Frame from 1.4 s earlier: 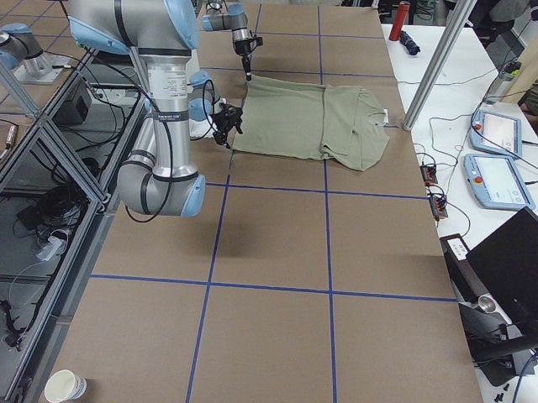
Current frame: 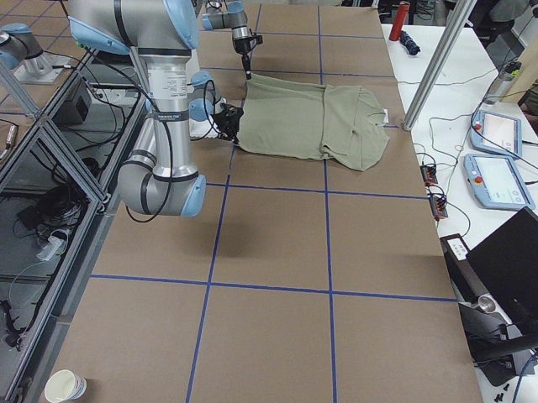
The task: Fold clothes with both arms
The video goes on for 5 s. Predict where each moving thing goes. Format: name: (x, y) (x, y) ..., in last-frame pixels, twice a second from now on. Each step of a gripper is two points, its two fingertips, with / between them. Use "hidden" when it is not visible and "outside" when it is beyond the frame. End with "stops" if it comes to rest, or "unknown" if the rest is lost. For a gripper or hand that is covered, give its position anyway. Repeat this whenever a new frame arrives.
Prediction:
olive green shirt: (312, 120) (306, 119) (300, 119) (301, 118) (307, 119) (309, 120) stops
robot's left gripper: (249, 80)/(249, 80) (232, 56)/(232, 56) (239, 45)/(239, 45) (286, 52)/(286, 52) (316, 63)/(316, 63) (328, 77)/(328, 77) (328, 80)/(328, 81) (328, 81)/(328, 81) (326, 78)/(325, 82) (304, 70)/(302, 75) (288, 74)/(288, 77)
robot's right gripper: (237, 144)/(237, 144) (228, 123)/(228, 124) (235, 109)/(235, 109) (277, 115)/(277, 115) (315, 128)/(315, 128) (335, 146)/(335, 146) (339, 148)/(339, 149) (344, 150)/(344, 150) (346, 146)/(345, 154) (355, 139)/(357, 154) (357, 139)/(358, 154)

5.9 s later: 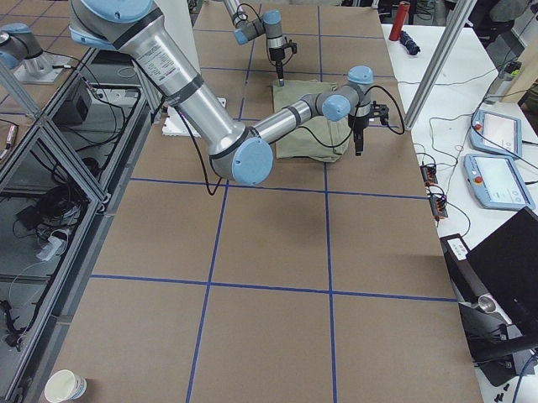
olive green shirt: (311, 121) (311, 121) (313, 115) (320, 107) (331, 102) (339, 98) stops
robot's left gripper: (281, 83)/(282, 86) (279, 86)/(280, 88) (291, 80)/(291, 80) (329, 68)/(329, 69) (364, 66)/(364, 66) (369, 56)/(367, 63) (365, 51)/(362, 59) stops
robot's right gripper: (356, 140)/(358, 155) (356, 140)/(358, 155) (356, 140)/(358, 155) (356, 139)/(358, 154) (355, 137)/(357, 152) (344, 119)/(340, 133) (326, 113)/(317, 124) (317, 118)/(310, 127) (315, 122)/(311, 127) (314, 122)/(310, 127) (312, 125)/(310, 126)

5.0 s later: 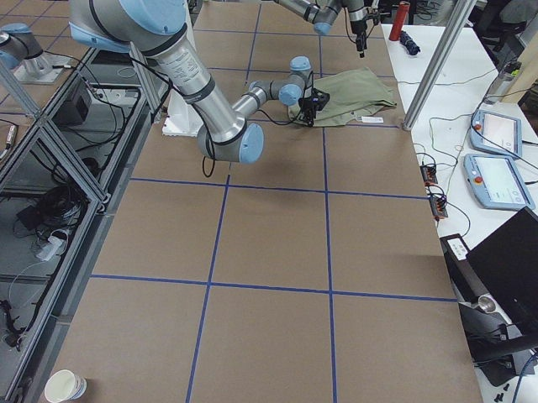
olive green shirt: (340, 98) (329, 104) (317, 110) (306, 117) stops
robot's right gripper: (312, 124)/(310, 127) (306, 123)/(305, 124) (272, 123)/(272, 124) (255, 126)/(255, 126) (259, 121)/(256, 127) (284, 114)/(282, 125) (301, 120)/(300, 130) (306, 123)/(306, 132) (309, 126)/(309, 135) stops

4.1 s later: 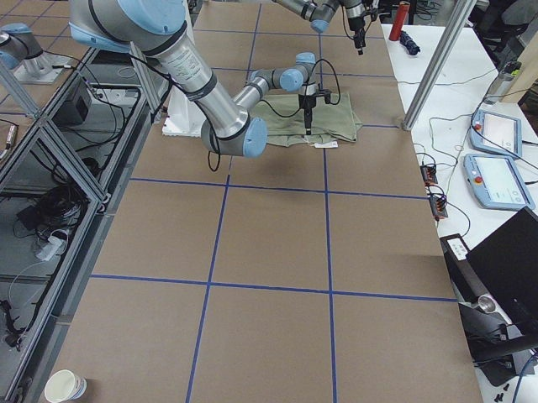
robot's right gripper: (309, 126)/(309, 135) (309, 129)/(309, 137) (309, 131)/(311, 139) (310, 137)/(314, 144) (310, 145)/(315, 152) (303, 126)/(305, 135) (286, 124)/(285, 132) (280, 130)/(279, 137) (278, 133)/(278, 139) (274, 143)/(275, 149) (270, 148)/(273, 154)

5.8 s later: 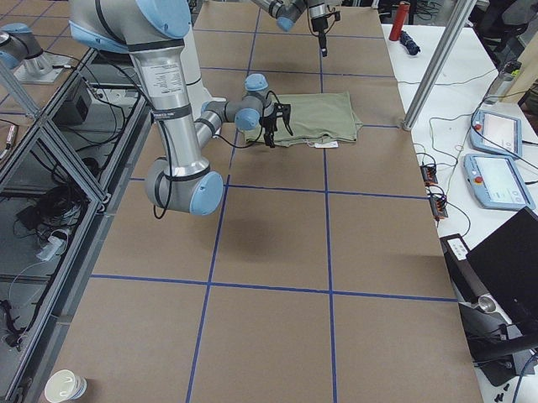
robot's left gripper: (325, 55)/(325, 58) (278, 71)/(281, 71) (257, 86)/(264, 85) (250, 92)/(257, 93) (244, 95)/(250, 96) (243, 96)/(248, 98) (243, 97)/(248, 99) stops
robot's right gripper: (275, 132)/(273, 147) (274, 126)/(266, 144) (272, 122)/(263, 140) (271, 121)/(262, 139) (271, 121)/(262, 138) (271, 121)/(262, 138) (271, 121)/(262, 138) (271, 121)/(262, 138) (271, 121)/(262, 138) (271, 121)/(262, 138) (267, 122)/(257, 139)

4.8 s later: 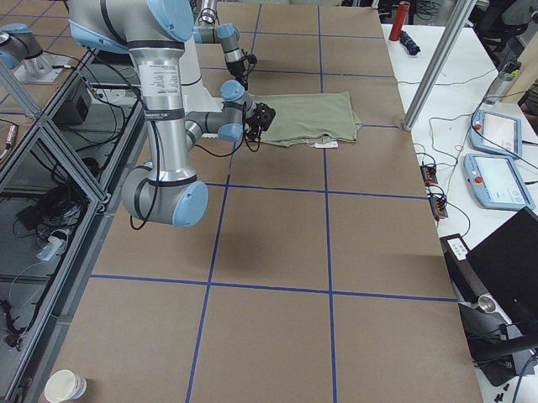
robot's left gripper: (246, 100)/(246, 100) (246, 98)/(246, 99) (245, 99)/(245, 99) (245, 99)/(245, 99) (245, 99)/(245, 99) (245, 98)/(245, 99) (245, 98)/(245, 99) (245, 98)/(245, 99) (243, 94)/(244, 94) (234, 67)/(234, 67) (251, 71)/(251, 71)
robot's right gripper: (269, 121)/(260, 138) (262, 124)/(251, 138) (258, 125)/(246, 137) (258, 127)/(246, 139) (257, 128)/(246, 140) (258, 128)/(248, 138) (257, 129)/(249, 138) (256, 131)/(252, 134) (254, 125)/(253, 126) (246, 97)/(245, 98) (260, 103)/(259, 104)

